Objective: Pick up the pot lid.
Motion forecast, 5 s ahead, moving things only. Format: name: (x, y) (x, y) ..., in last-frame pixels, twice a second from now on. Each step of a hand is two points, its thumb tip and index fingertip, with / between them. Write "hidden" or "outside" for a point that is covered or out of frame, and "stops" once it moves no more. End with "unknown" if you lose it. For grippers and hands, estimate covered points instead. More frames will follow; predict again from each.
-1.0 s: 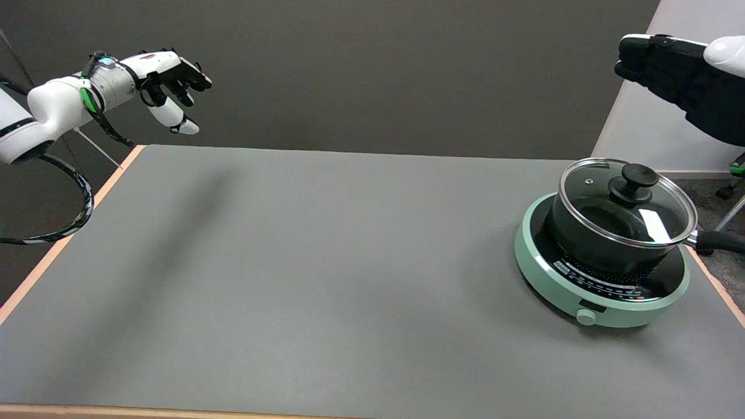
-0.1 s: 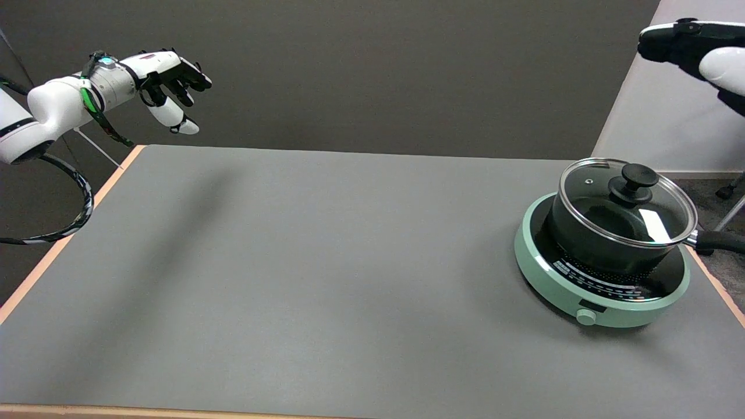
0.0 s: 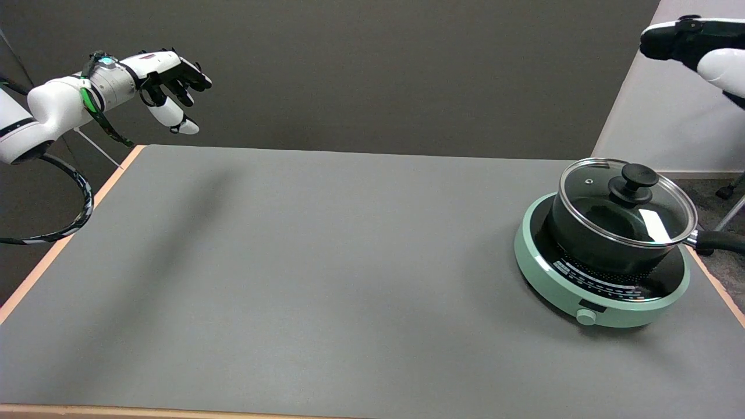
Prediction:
right robot hand: (700, 68)/(643, 36) (674, 91)/(650, 29) (646, 136)/(617, 61) (632, 177)/(598, 110) (631, 193)/(594, 139) (631, 193)/(595, 152) (637, 191)/(604, 154) (644, 192)/(608, 154) (643, 194)/(606, 156) (639, 194)/(605, 161) (633, 195)/(609, 167)

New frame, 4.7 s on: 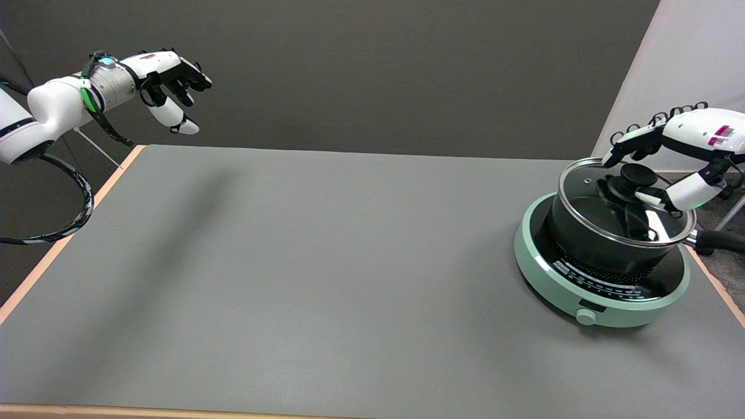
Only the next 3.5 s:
glass pot lid with black knob: (626, 201) (631, 201) (636, 200) (641, 196) (645, 189) (641, 180) (614, 165) (575, 146)
right robot hand: (637, 194)/(605, 164) (630, 195)/(612, 169) (624, 196)/(618, 173) (629, 197)/(616, 173) (634, 197)/(616, 171) (635, 191)/(616, 164) (612, 174)/(596, 147) (576, 152)/(564, 126)

